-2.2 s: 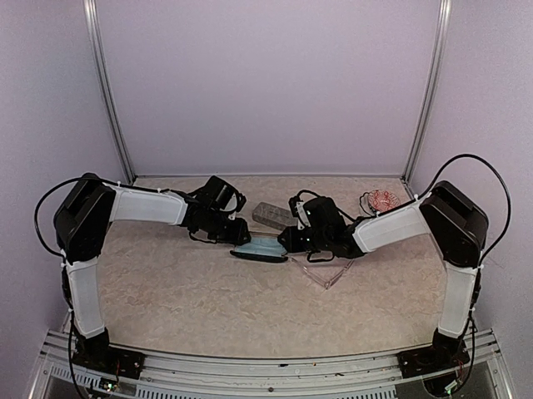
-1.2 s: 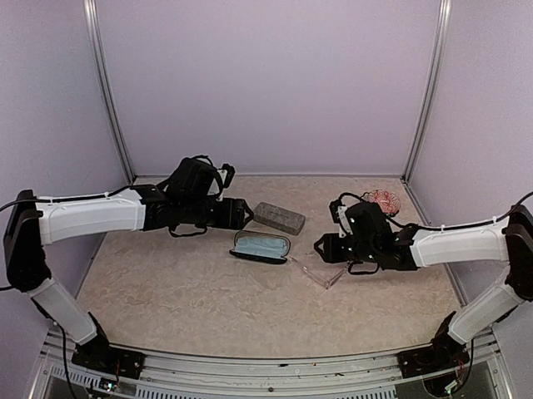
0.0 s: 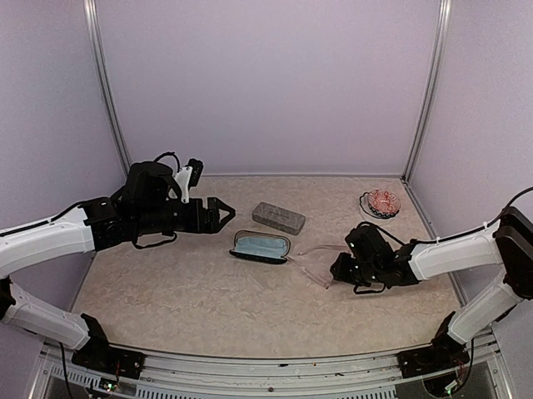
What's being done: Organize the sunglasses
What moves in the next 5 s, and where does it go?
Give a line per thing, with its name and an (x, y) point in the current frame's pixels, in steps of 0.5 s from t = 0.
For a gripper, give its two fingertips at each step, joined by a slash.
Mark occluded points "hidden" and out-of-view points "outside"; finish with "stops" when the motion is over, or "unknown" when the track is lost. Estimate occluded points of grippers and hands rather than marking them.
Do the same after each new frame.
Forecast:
clear pink sunglasses: (322, 266) (322, 259) (310, 254) (297, 259) (298, 258) (297, 245) (295, 225) (289, 209) (275, 201) (271, 215) (267, 228)
robot's left gripper: (207, 213)/(234, 213) (209, 217)/(236, 217) (240, 227)/(256, 229) (283, 249)/(283, 249) (296, 260)/(296, 260) (290, 257)/(290, 257) (251, 238)/(251, 238) (248, 252)/(248, 252) (269, 257)/(269, 257) (274, 242)/(274, 242) (272, 228)/(272, 228)
robot's right gripper: (331, 269)/(341, 271) (339, 262)/(340, 262) (323, 250)/(324, 250) (306, 253)/(306, 252) (305, 254)/(305, 253) (305, 251)/(305, 251) (303, 236)/(303, 236) (301, 210)/(301, 210) (285, 205)/(285, 205) (279, 221)/(279, 221) (274, 233)/(274, 233)

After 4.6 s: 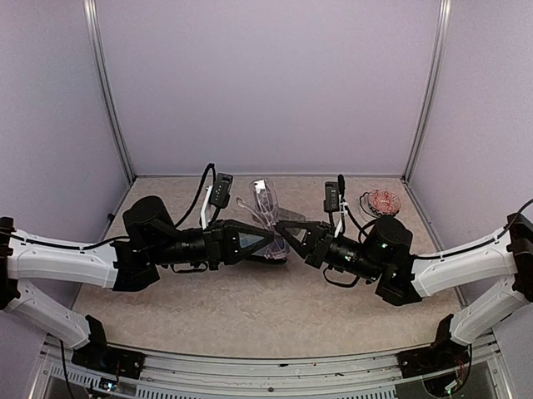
clear pink sunglasses: (269, 219) (266, 232) (270, 222) (268, 214) (262, 227) (260, 241) stops
robot's left gripper: (273, 236)/(273, 236) (271, 225)/(271, 225) (240, 202)/(240, 202) (175, 179)/(186, 174) (140, 182)/(164, 177) (140, 197)/(164, 195) (141, 197)/(165, 195) (142, 199)/(165, 196) (142, 199)/(166, 197) (141, 199)/(165, 196) (156, 212)/(175, 207)
robot's right gripper: (277, 226)/(277, 226) (274, 236)/(274, 236) (276, 232)/(277, 231) (277, 209)/(277, 209) (267, 221)/(267, 220) (265, 239)/(265, 239) (267, 240)/(267, 240) (265, 244)/(266, 243) (266, 243)/(269, 238) (266, 234)/(270, 228) (273, 220)/(279, 213)

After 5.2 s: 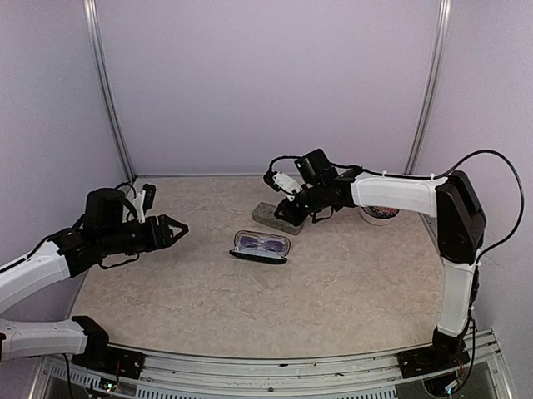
robot's left gripper: (174, 233)/(187, 229) (219, 263)/(219, 263) (246, 273)/(246, 273) (250, 270)/(250, 270) (251, 262)/(252, 262) (250, 262)/(251, 262) (250, 260)/(250, 260) (248, 262)/(248, 262) (243, 256)/(243, 256) (239, 249)/(239, 249) (215, 219)/(224, 216)
robot's right gripper: (277, 215)/(281, 211) (269, 217)/(269, 217) (267, 227)/(267, 227) (265, 233)/(265, 233) (265, 240)/(265, 240) (264, 241)/(264, 241) (253, 247)/(253, 247) (254, 248)/(254, 248) (252, 248)/(252, 247) (254, 241)/(254, 241) (246, 241)/(249, 237)

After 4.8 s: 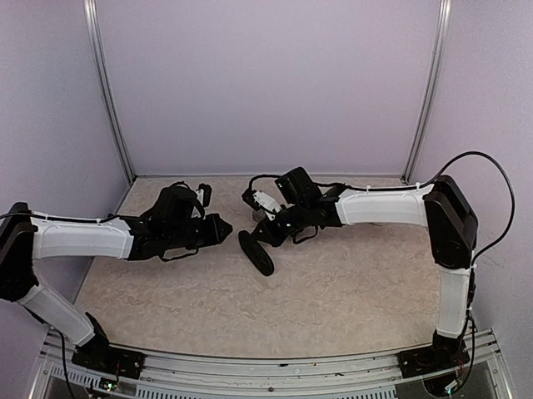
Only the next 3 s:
black glasses case with blue lining: (257, 253) (257, 253) (260, 251) (271, 248) (278, 246) stops
robot's left gripper: (228, 229)/(231, 229) (181, 203)/(201, 195) (144, 198)/(172, 188) (139, 199)/(168, 190) (139, 191)/(169, 182) (135, 168)/(167, 162) (135, 192)/(168, 195)
robot's right gripper: (252, 238)/(254, 235) (237, 247)/(240, 244) (244, 248)/(247, 246) (264, 249)/(268, 246) (293, 216)/(310, 206) (369, 198)/(404, 187) (396, 221)/(429, 215)

